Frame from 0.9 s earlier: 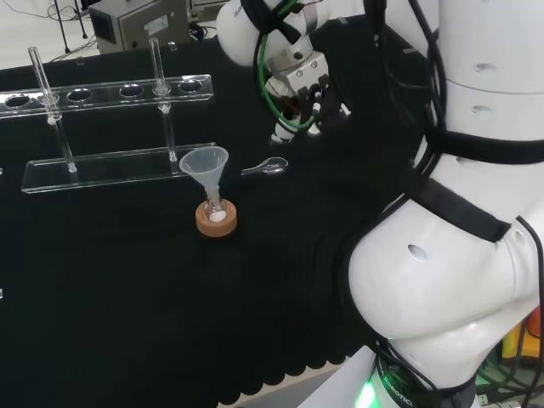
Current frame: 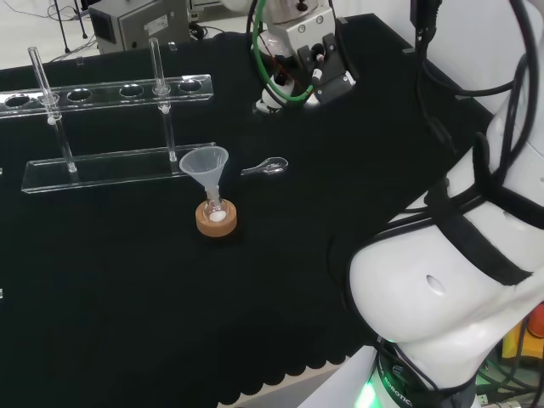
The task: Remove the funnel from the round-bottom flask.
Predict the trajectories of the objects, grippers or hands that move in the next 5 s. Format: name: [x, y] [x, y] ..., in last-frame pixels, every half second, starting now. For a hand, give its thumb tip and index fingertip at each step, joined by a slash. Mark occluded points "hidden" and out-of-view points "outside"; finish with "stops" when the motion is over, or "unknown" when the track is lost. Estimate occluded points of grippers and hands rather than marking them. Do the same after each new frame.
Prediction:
translucent plastic funnel: [206, 169] [206, 169] [206, 169] [206, 169] [206, 169] [206, 169] [206, 169] [207, 169] [208, 169] [216, 169] [221, 166]
white and black robot hand: [258, 110]/[307, 107] [225, 127]/[280, 111] [206, 140]/[261, 115] [187, 154]/[236, 118] [181, 168]/[219, 126] [188, 173]/[223, 129] [192, 177]/[226, 135] [198, 181]/[229, 138] [204, 184]/[231, 140] [216, 185]/[238, 144] [216, 185]/[241, 144]

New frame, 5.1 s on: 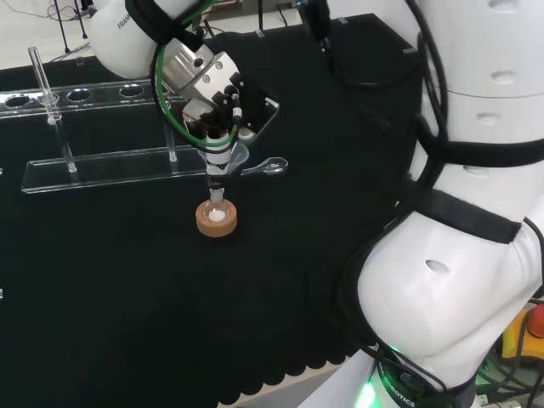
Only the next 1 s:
translucent plastic funnel: [222, 165] [221, 160] [199, 128]
white and black robot hand: [216, 184]/[241, 144] [215, 184]/[242, 143] [194, 151]/[223, 110]

